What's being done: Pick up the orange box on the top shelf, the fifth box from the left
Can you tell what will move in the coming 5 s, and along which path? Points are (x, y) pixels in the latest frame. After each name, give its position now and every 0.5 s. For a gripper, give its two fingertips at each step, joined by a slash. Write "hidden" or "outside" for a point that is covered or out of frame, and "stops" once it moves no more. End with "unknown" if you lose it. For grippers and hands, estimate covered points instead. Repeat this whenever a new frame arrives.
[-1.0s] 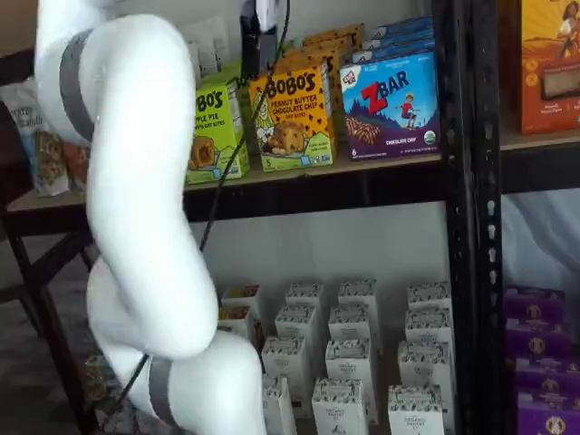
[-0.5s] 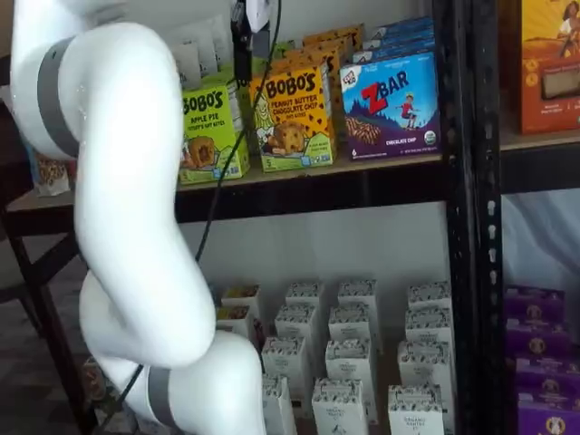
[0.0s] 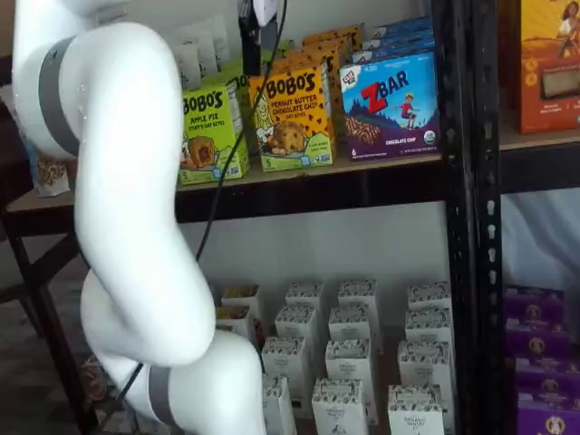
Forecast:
gripper: (254, 70)/(269, 47) (265, 63)/(279, 41) (268, 74)/(282, 53) (267, 81)/(280, 61) (270, 92)/(283, 74) (277, 103)/(289, 86) (277, 106)/(289, 89) (275, 104)/(285, 89) (275, 102)/(285, 87) (276, 105)/(285, 92) (276, 105)/(283, 95)

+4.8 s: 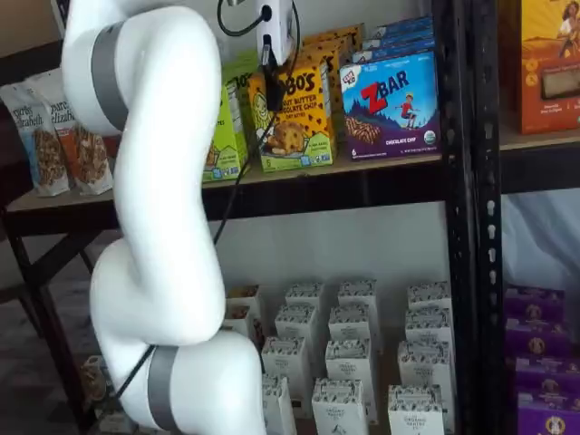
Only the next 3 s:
orange Bobo's peanut butter chocolate chip box: (293, 117) (293, 117) (292, 115) (289, 111) (286, 107) (272, 105) (258, 117)
gripper: (276, 105)/(283, 94) (276, 105)/(283, 94) (276, 105)/(283, 95) (276, 102)/(281, 95) (270, 95)/(275, 88) (254, 90)/(260, 83) (240, 103)/(246, 96)

